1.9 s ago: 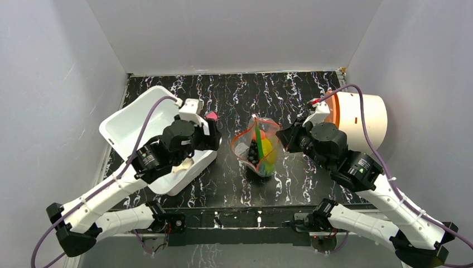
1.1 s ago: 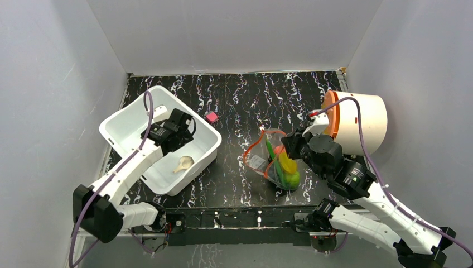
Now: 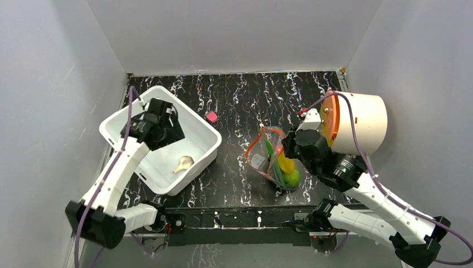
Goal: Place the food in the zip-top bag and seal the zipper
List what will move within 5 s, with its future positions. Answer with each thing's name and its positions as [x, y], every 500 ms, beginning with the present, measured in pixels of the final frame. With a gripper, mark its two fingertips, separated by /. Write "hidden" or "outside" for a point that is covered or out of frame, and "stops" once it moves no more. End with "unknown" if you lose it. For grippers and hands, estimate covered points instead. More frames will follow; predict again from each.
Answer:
off-white garlic bulb: [184, 164] [184, 164] [184, 164] [184, 164] [184, 164] [191, 164] [199, 162] [195, 161] stops
white plastic bin: [160, 141] [160, 141] [160, 141] [160, 141] [160, 141] [159, 147] [164, 154] [159, 153] stops
robot's left gripper: [164, 144]/[179, 138] [182, 149]/[194, 148] [193, 150]/[205, 151] [199, 154]/[210, 156] [206, 155]/[210, 155] [212, 146]/[216, 145] [216, 136]/[220, 135] [211, 133]/[215, 133] [204, 128]/[216, 127] [187, 139]/[198, 135] [182, 153]/[194, 147]

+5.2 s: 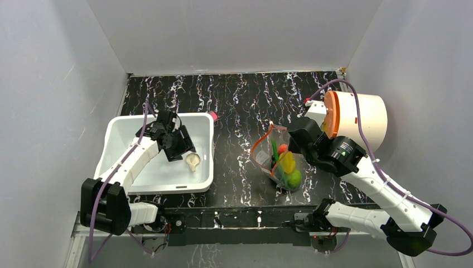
clear zip-top bag with red zipper and food: [276, 157] [276, 157] [276, 158] [274, 159] [268, 162] [263, 164] [259, 164] [255, 163] [254, 166] [258, 178] [261, 187]
off-white garlic bulb: [192, 161] [192, 159] [192, 158] [186, 141] [201, 134] [217, 134] [230, 148] [243, 161] [255, 175] [265, 189] [268, 198]
robot's left gripper: [183, 157]/[194, 151] [183, 162]/[194, 157] [190, 158]/[191, 158] [185, 143]/[186, 142] [186, 126]/[187, 126] [208, 123]/[209, 123] [241, 141]/[241, 141] [247, 145]/[248, 145] [244, 146]/[252, 151] [239, 152]/[241, 166] [237, 161]/[236, 177]
robot's right gripper: [291, 139]/[291, 139] [291, 139]/[291, 139] [292, 139]/[292, 139] [288, 140]/[288, 140] [277, 142]/[277, 142] [266, 144]/[266, 144] [261, 141]/[261, 141] [260, 142]/[260, 142] [261, 145]/[261, 145] [267, 158]/[267, 158] [265, 167]/[265, 167]

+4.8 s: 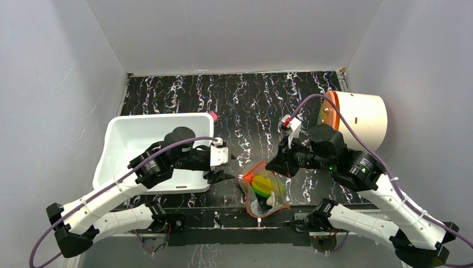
clear zip-top bag with red zipper and food: [263, 188] [257, 185] [257, 182] [257, 180] [256, 178] [256, 178] [256, 177] [256, 177] [255, 177] [252, 176] [251, 176]
off-white garlic bulb: [272, 199] [263, 197] [263, 195] [263, 192] [263, 190] [264, 190] [264, 190] [265, 190] [265, 187] [259, 185] [258, 186]
robot's left gripper: [236, 160]/[236, 176] [239, 170]/[237, 184] [237, 173]/[237, 173] [237, 167]/[237, 167] [239, 162]/[239, 162] [240, 163]/[240, 163] [241, 162]/[241, 162] [242, 162]/[242, 162] [239, 159]/[239, 159] [237, 158]/[238, 162] [240, 159]/[241, 163]
robot's right gripper: [266, 166]/[266, 166] [263, 166]/[263, 166] [261, 165]/[261, 165] [253, 154]/[256, 149] [245, 154]/[247, 148] [242, 157]/[243, 152] [239, 161]/[239, 154] [237, 158]/[238, 157] [240, 156]/[241, 155] [242, 157]/[242, 156] [238, 159]/[238, 158]

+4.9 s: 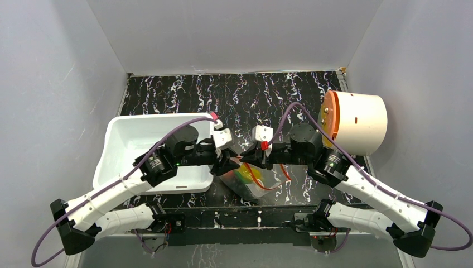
clear zip-top bag with red zipper and food: [251, 176] [251, 176] [247, 178] [246, 178] [247, 178] [246, 177] [246, 173] [251, 168] [262, 167] [266, 164] [267, 167]
off-white garlic bulb: [258, 187] [258, 186] [254, 190] [253, 192] [253, 192] [253, 192] [260, 185] [271, 176] [282, 175] stops
robot's left gripper: [238, 157]/[241, 165] [240, 160]/[240, 160] [236, 160]/[236, 160] [234, 159]/[234, 159] [239, 156]/[241, 167] [239, 158]/[239, 158] [235, 151]/[235, 151] [234, 148]/[234, 148] [233, 146]/[233, 146] [232, 142]/[232, 142] [234, 145]/[234, 145]
robot's right gripper: [239, 158]/[239, 157] [238, 159]/[238, 158] [240, 160]/[241, 159] [247, 158]/[247, 157] [246, 159]/[247, 158] [246, 159]/[246, 158] [253, 156]/[253, 155] [269, 152]/[270, 151] [294, 153]/[295, 152] [307, 149]/[308, 148] [305, 148]/[306, 147]

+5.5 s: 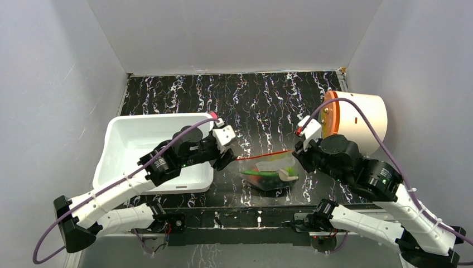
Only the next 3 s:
clear zip-top bag with red zipper and food: [268, 170] [262, 163] [260, 145] [260, 141] stops
off-white garlic bulb: [286, 175] [280, 165] [277, 149] [277, 143] [276, 137] [276, 133] [276, 133]
robot's left gripper: [231, 144]/[237, 156] [223, 137]/[233, 151] [214, 135]/[229, 150] [197, 135]/[218, 146] [188, 137]/[212, 142] [184, 129]/[206, 134] [179, 129]/[202, 132]
robot's right gripper: [293, 152]/[293, 151] [281, 138]/[282, 137] [285, 114]/[286, 114] [286, 108]/[289, 107] [271, 106]/[293, 102] [281, 115]/[302, 111] [282, 122]/[302, 120]

